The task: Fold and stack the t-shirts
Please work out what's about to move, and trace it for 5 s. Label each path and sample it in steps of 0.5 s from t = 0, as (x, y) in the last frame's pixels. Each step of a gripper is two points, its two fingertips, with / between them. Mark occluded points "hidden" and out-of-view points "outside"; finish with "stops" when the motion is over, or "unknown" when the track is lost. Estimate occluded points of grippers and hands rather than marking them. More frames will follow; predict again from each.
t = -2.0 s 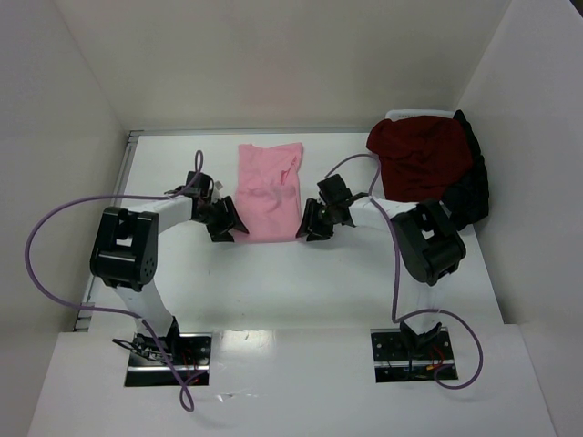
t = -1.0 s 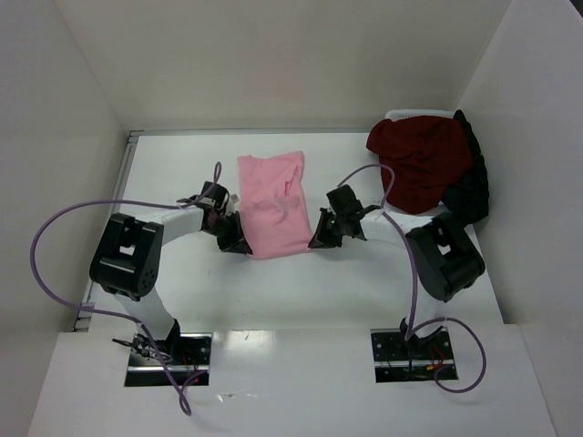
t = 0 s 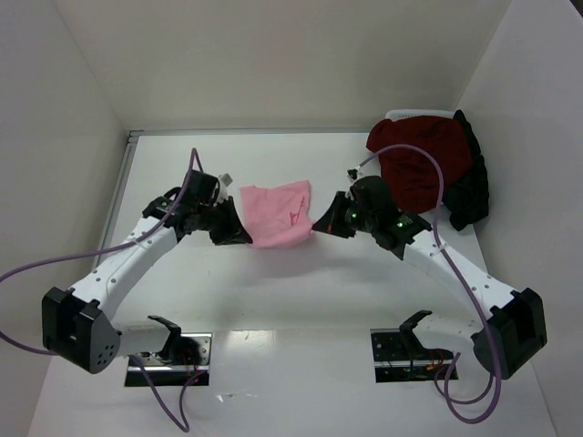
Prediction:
pink t-shirt: (276, 215) (273, 219) (275, 199) (273, 177) (277, 173) (278, 172) (278, 179) (279, 191) (276, 215) (275, 223) (275, 223)
robot's left gripper: (251, 240)/(251, 240) (246, 219)/(246, 219) (248, 187)/(248, 187) (247, 161)/(250, 159) (235, 148)/(251, 137) (235, 182)/(254, 174) (241, 195)/(255, 189) (254, 204)/(254, 204) (249, 236)/(251, 235) (229, 226)/(251, 218) (234, 215)/(248, 209)
robot's right gripper: (314, 227)/(314, 227) (298, 208)/(298, 208) (304, 181)/(304, 181) (301, 155)/(301, 155) (301, 143)/(319, 155) (301, 167)/(321, 177) (290, 186)/(303, 191) (301, 196)/(301, 196) (307, 214)/(314, 216) (305, 206)/(320, 210) (297, 205)/(310, 208)

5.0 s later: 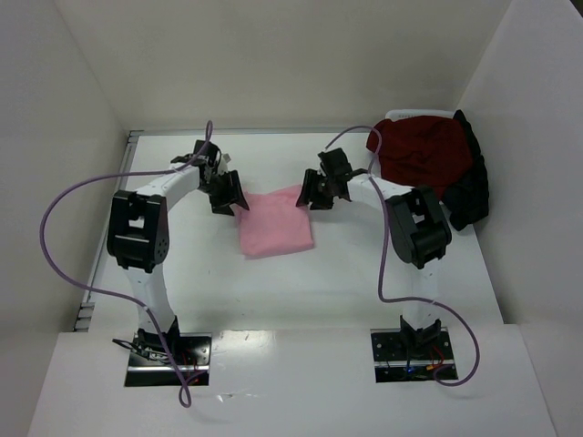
pink t-shirt: (275, 223) (275, 223) (275, 223) (276, 223) (277, 215) (271, 198) (267, 183) (264, 177) (263, 176) (264, 177) (268, 195)
robot's left gripper: (234, 214)/(248, 208) (240, 207)/(249, 203) (241, 208)/(249, 204) (246, 208)/(246, 208) (247, 198)/(247, 198) (244, 179)/(244, 179) (233, 165)/(233, 165) (229, 158)/(229, 158) (219, 178)/(236, 164) (235, 192)/(251, 180) (246, 206)/(252, 203)
robot's right gripper: (297, 204)/(309, 207) (295, 198)/(303, 200) (297, 201)/(304, 202) (301, 207)/(301, 207) (298, 187)/(298, 187) (291, 159)/(291, 159) (281, 143)/(281, 143) (274, 134)/(283, 137) (281, 155)/(302, 162) (286, 179)/(302, 182) (288, 212)/(288, 212)

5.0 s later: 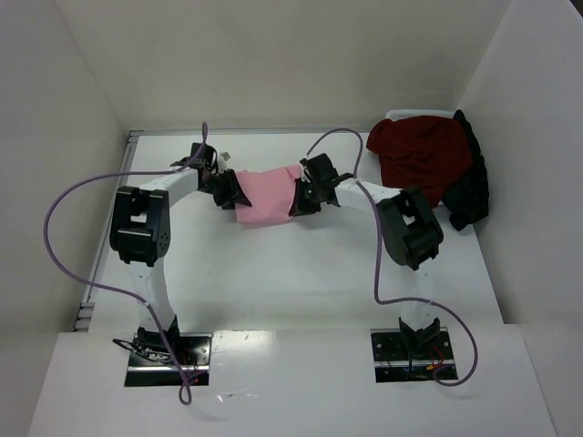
pink t-shirt: (268, 196) (277, 226) (281, 226) (281, 226) (282, 226) (289, 226) (286, 220) (241, 183) (199, 158) (179, 155) (167, 162)
robot's left gripper: (246, 208)/(251, 205) (238, 236)/(250, 230) (234, 216)/(248, 210) (229, 211)/(251, 202) (243, 225)/(262, 214) (259, 224)/(274, 216) (267, 218)/(267, 218) (226, 169)/(226, 169) (171, 150)/(171, 150) (154, 155)/(154, 155) (130, 167)/(151, 153)
robot's right gripper: (290, 214)/(290, 214) (294, 239)/(308, 239) (312, 214)/(330, 217) (307, 209)/(322, 211) (319, 194)/(343, 202) (331, 188)/(356, 198) (339, 183)/(364, 193) (348, 179)/(372, 190) (357, 177)/(381, 190) stops

